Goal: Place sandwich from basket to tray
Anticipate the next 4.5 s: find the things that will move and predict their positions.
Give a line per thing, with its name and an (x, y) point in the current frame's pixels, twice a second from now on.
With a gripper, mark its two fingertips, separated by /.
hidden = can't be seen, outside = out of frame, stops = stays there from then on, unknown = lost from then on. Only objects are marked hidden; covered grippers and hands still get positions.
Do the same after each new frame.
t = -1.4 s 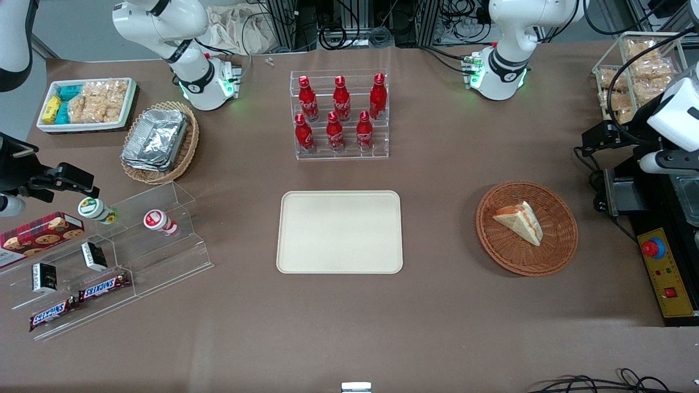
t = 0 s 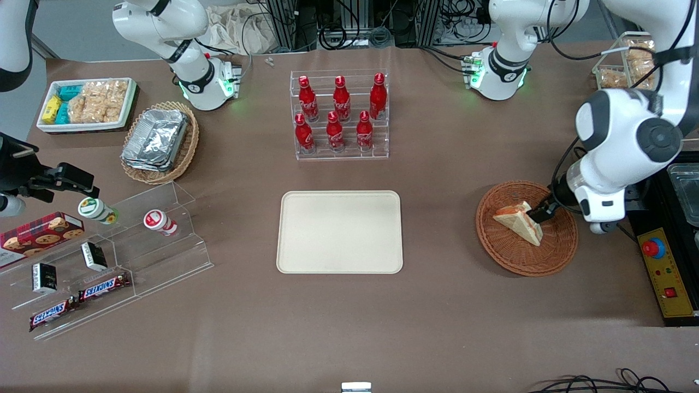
wrapped triangular sandwich: (521, 222) (523, 223) (526, 224) (537, 216) (478, 207) (410, 217) (386, 227) stops
gripper: (535, 219)/(553, 195) (522, 230)/(536, 206) (516, 226)/(526, 209) (532, 215)/(539, 207) (488, 196)/(495, 195) (399, 202)/(405, 203) (383, 219)/(389, 219) (383, 222)/(393, 222) (375, 221)/(403, 222) (404, 223)/(439, 221)

